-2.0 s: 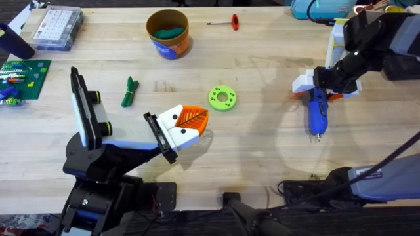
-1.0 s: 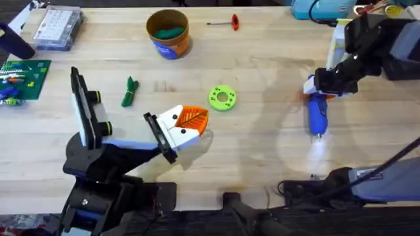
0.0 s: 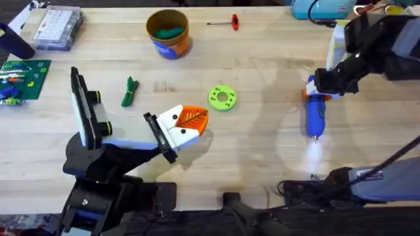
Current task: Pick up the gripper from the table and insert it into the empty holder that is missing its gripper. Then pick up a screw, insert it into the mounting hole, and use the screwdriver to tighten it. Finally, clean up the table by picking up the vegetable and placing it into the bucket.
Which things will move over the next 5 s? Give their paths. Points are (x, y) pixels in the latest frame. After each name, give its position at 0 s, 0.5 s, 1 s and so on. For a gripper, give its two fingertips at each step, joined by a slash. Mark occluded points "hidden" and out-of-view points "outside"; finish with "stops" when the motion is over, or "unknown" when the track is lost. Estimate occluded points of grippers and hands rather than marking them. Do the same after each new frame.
blue electric screwdriver: (315, 107) (328, 75) (337, 41) (345, 9) (315, 0) (307, 0) (266, 0) (215, 0) (150, 0) (144, 8) (135, 28)
right gripper: (304, 96)/(317, 99) (318, 62)/(331, 65) (327, 26)/(341, 29) outside outside outside outside outside outside (112, 0)/(119, 0) (97, 3)/(107, 0)

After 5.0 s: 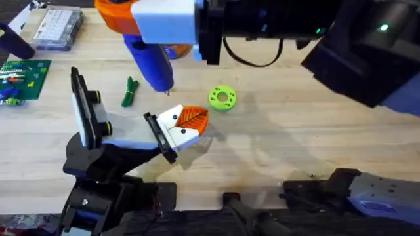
blue electric screwdriver: (135, 28) (139, 40) (140, 46) (139, 48) (138, 50) (138, 52) (138, 54) (138, 54) (119, 16) (136, 16) (183, 15)
right gripper: (97, 3)/(107, 0) (108, 29)/(119, 16) (112, 42)/(123, 25) (112, 46)/(122, 29) (112, 50)/(123, 33) (113, 53)/(123, 36) (114, 56)/(124, 39) (115, 57)/(125, 41) (73, 0)/(84, 0) (98, 0)/(107, 0) (157, 4)/(165, 0)

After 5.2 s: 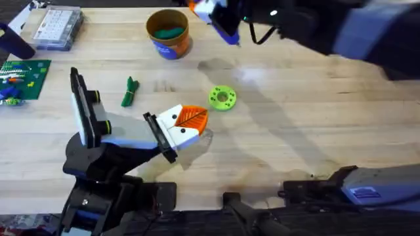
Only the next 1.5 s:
blue electric screwdriver: (210, 14) (236, 32) (240, 40) (240, 43)
right gripper: (190, 7)/(198, 0) (223, 34)/(226, 24) (234, 42)/(234, 30) (236, 53)/(233, 28)

